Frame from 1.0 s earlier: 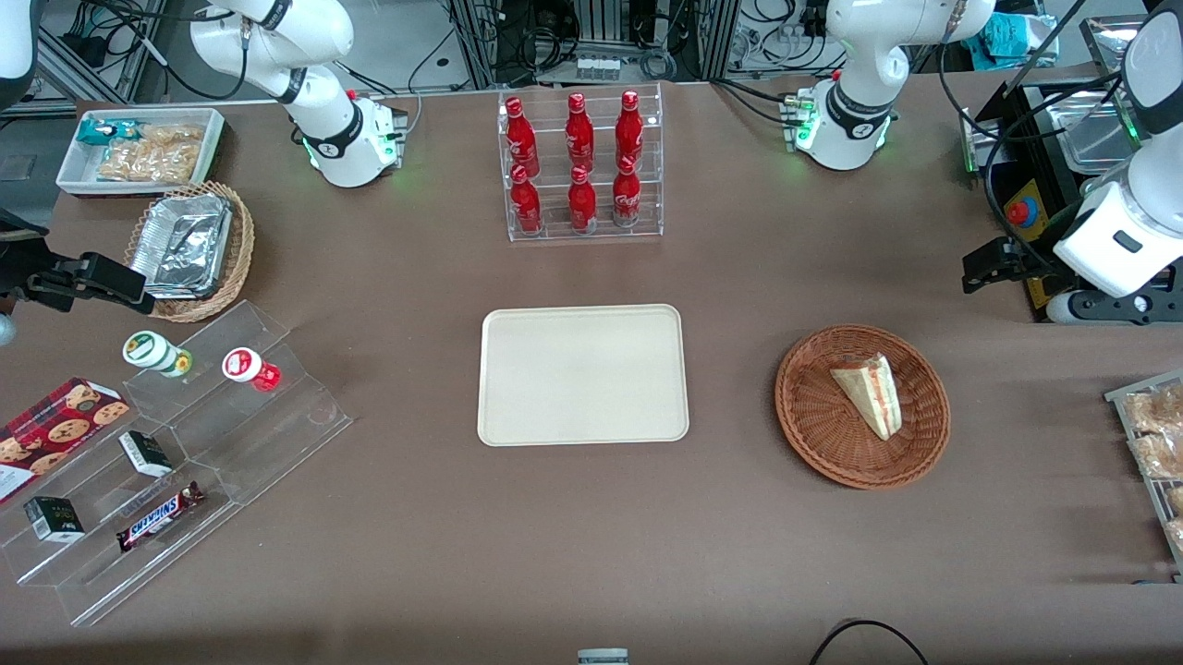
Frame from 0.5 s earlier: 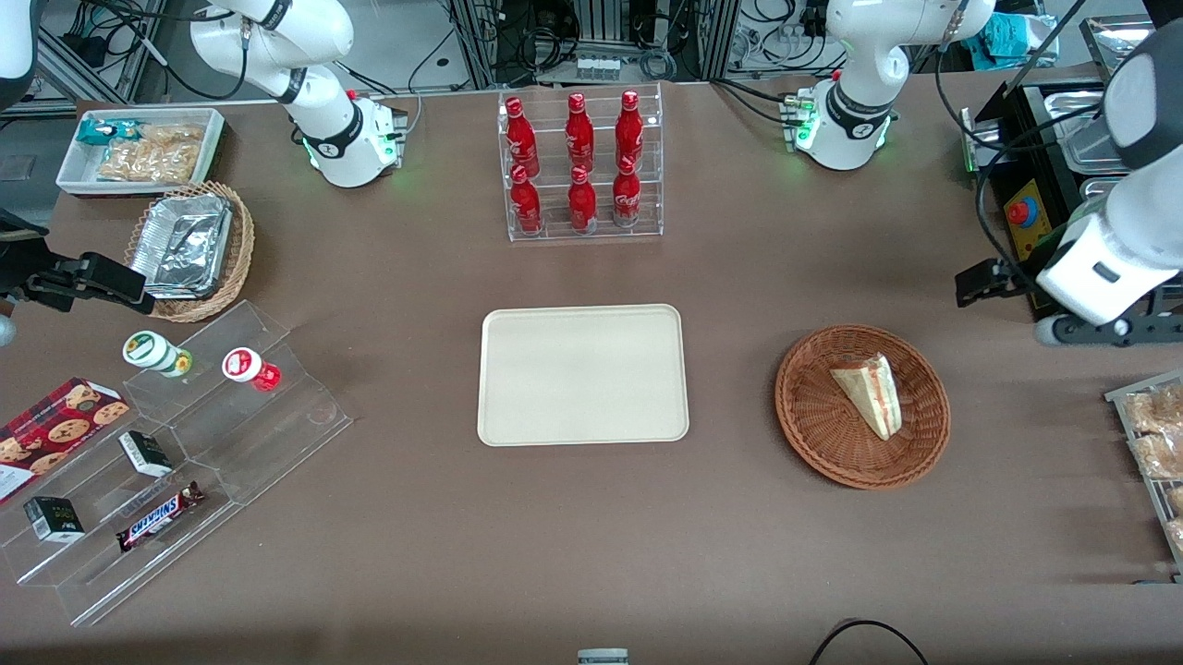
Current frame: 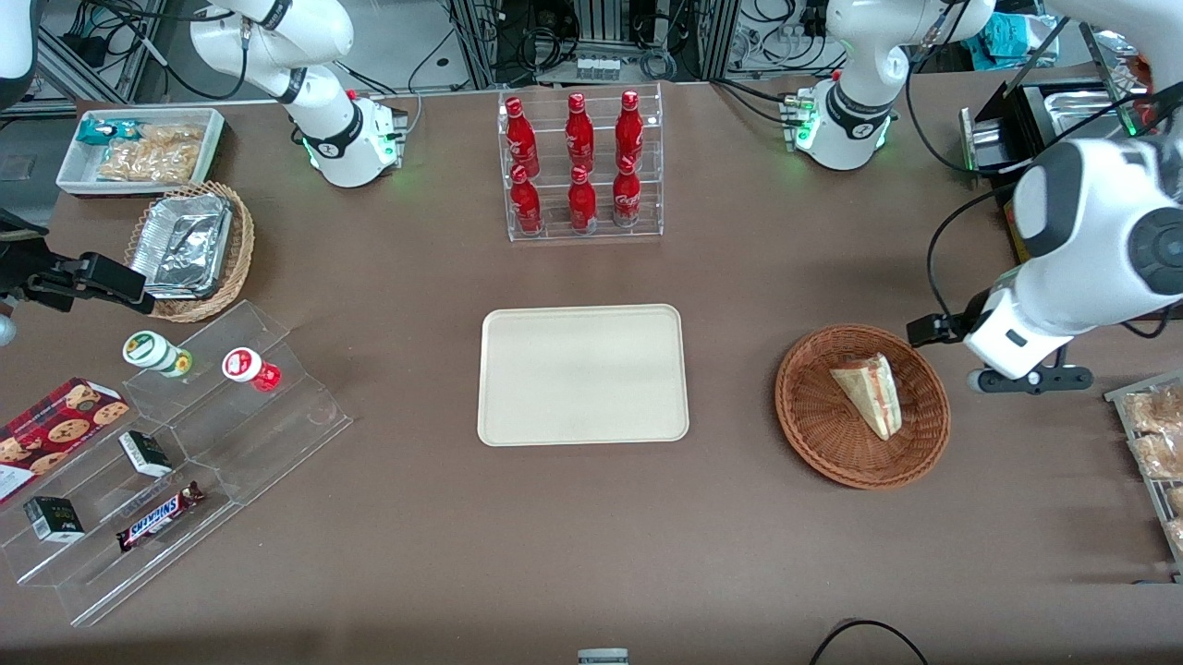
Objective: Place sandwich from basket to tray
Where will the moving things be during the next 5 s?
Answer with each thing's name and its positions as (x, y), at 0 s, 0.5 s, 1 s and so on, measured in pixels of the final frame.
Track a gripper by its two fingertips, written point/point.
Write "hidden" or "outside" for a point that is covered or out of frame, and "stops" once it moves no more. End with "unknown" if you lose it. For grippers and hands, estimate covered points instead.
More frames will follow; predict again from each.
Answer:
wrapped triangular sandwich: (869, 393) (869, 393) (869, 393) (869, 393) (860, 394) (785, 395) (709, 397) (625, 384) (584, 374) stops
gripper: (915, 342)/(977, 339) (881, 367)/(931, 347) (871, 382)/(908, 350) (860, 389)/(893, 358) (866, 378)/(876, 369) (839, 374)/(847, 371) (718, 373)/(727, 371) (622, 360)/(630, 358) (584, 353)/(591, 352) (577, 348)/(589, 345) (565, 355)/(612, 346)

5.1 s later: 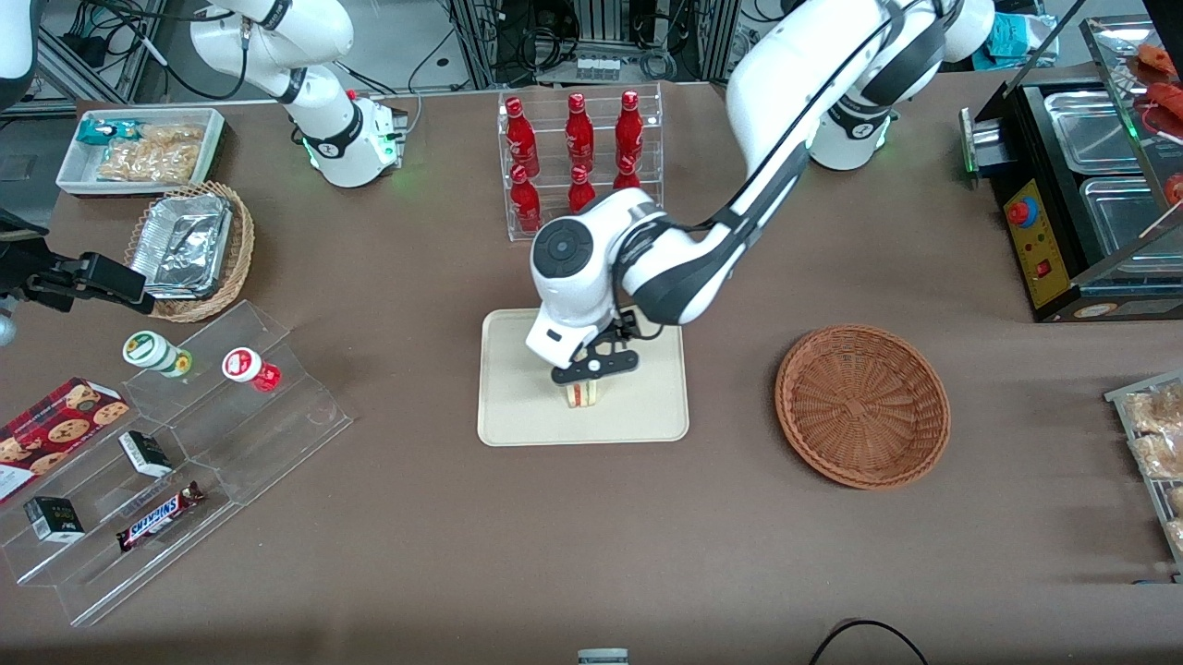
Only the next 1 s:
gripper: (574, 357)/(625, 345) (686, 374)/(739, 352) (782, 346)/(841, 332)

